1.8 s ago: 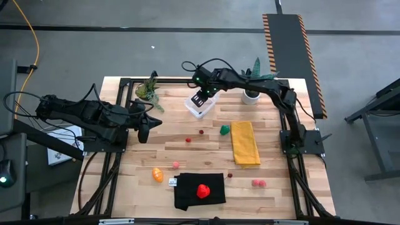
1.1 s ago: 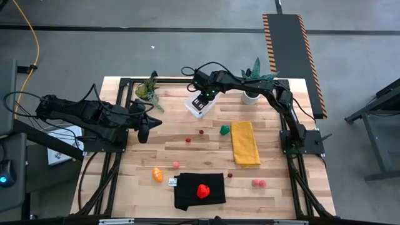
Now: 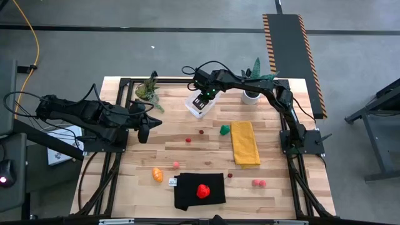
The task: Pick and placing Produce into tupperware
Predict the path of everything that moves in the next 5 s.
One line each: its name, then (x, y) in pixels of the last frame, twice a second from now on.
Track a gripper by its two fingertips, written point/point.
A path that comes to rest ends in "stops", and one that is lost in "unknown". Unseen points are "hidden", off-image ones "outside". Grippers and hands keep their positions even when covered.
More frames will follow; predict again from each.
robot's left gripper: (162, 122)/(162, 122) (162, 122)/(162, 122) (162, 122)/(162, 122) (161, 126)/(161, 126) (150, 146)/(150, 146) (145, 138)/(145, 138) (150, 138)/(150, 138) (149, 142)/(149, 142) (148, 147)/(148, 147) stops
robot's right gripper: (202, 101)/(205, 98) (200, 101)/(205, 97) (199, 92)/(203, 89) (201, 99)/(203, 94) (201, 138)/(202, 133) (224, 176)/(229, 171) (240, 185)/(247, 182) (241, 170)/(248, 172) (225, 171)/(233, 173) (233, 167)/(240, 168) (229, 167)/(236, 170)

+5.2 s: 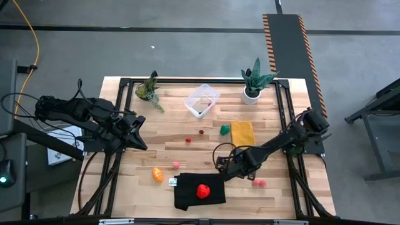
robot's left gripper: (147, 149)/(147, 149) (147, 150)/(147, 150) (147, 150)/(147, 150) (147, 150)/(147, 150) (147, 150)/(146, 150) (147, 150)/(146, 150) (147, 150)/(146, 150) (147, 150)/(146, 150) (147, 150)/(147, 150) (147, 149)/(147, 149) (151, 143)/(151, 143)
robot's right gripper: (226, 171)/(232, 173) (229, 173)/(235, 176) (227, 174)/(233, 177) (227, 173)/(233, 175) (227, 173)/(233, 175) (225, 174)/(232, 176) (227, 175)/(230, 176) (226, 175)/(230, 176) (227, 168)/(231, 168) (216, 160)/(219, 159) (201, 137)/(204, 136)

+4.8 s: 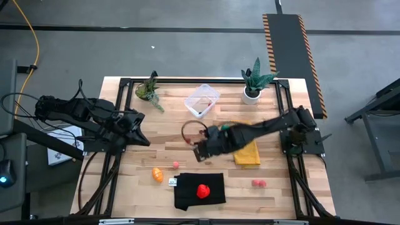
robot's left gripper: (150, 145)/(150, 145) (152, 142)/(152, 142) (156, 132)/(156, 132) (157, 124)/(157, 124) (158, 121)/(158, 121) (158, 121)/(158, 121) (158, 121)/(158, 121) (158, 121)/(158, 121) (158, 121)/(158, 121) (157, 124)/(157, 124) (156, 126)/(156, 126)
robot's right gripper: (205, 149)/(208, 148) (202, 120)/(205, 118) (206, 100)/(208, 99) (204, 95)/(206, 94) (203, 99)/(205, 97) (201, 99)/(204, 98) (200, 98)/(202, 97) (199, 99)/(203, 96) (193, 100)/(196, 97) (206, 125)/(208, 120) (223, 132)/(228, 130)

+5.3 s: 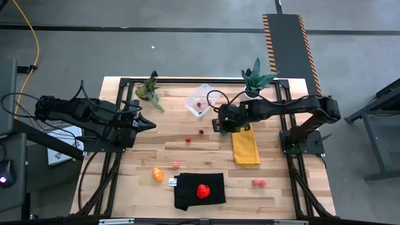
robot's left gripper: (156, 126)/(156, 126) (154, 127)/(154, 127) (152, 131)/(152, 131) (155, 129)/(155, 129) (157, 115)/(157, 115) (163, 119)/(163, 119) (168, 129)/(168, 129) stops
robot's right gripper: (220, 130)/(225, 130) (242, 147)/(247, 143) (248, 173)/(253, 167) (255, 186)/(259, 182) (262, 185)/(264, 177) (260, 186)/(261, 176) (260, 187)/(261, 178) (258, 184)/(258, 176) (257, 185)/(257, 178) stops

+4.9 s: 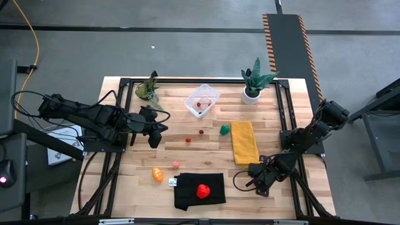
robot's left gripper: (168, 128)/(168, 128) (168, 128)/(168, 128) (168, 128)/(168, 128) (168, 129)/(168, 129) (168, 130)/(168, 130) (167, 134)/(167, 134) (166, 140)/(166, 140) (160, 140)/(159, 140) (157, 138)/(157, 138) stops
robot's right gripper: (255, 183)/(256, 176) (253, 183)/(254, 175) (254, 181)/(254, 176) (249, 184)/(250, 179) (231, 177)/(232, 171) (212, 142)/(214, 138) (195, 113)/(198, 110) (191, 96)/(195, 94) (198, 100)/(202, 98) (199, 105)/(204, 103) (198, 105)/(204, 102)

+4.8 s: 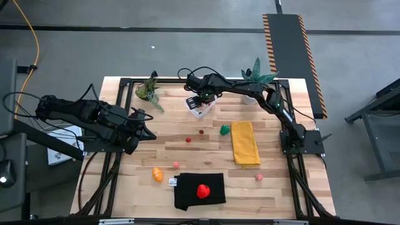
robot's left gripper: (156, 138)/(156, 138) (156, 138)/(156, 138) (156, 138)/(156, 138) (160, 134)/(160, 134) (157, 143)/(157, 143) (145, 172)/(145, 172) (143, 192)/(143, 192) (143, 182)/(143, 182) (154, 169)/(149, 175) (154, 167)/(147, 172) (160, 171)/(153, 177)
robot's right gripper: (198, 105)/(204, 102) (197, 102)/(203, 99) (196, 101)/(202, 97) (227, 115)/(232, 108) (234, 144)/(238, 138) (232, 155)/(234, 149) (232, 155)/(234, 149) (231, 153)/(234, 147) (230, 149)/(233, 144) stops

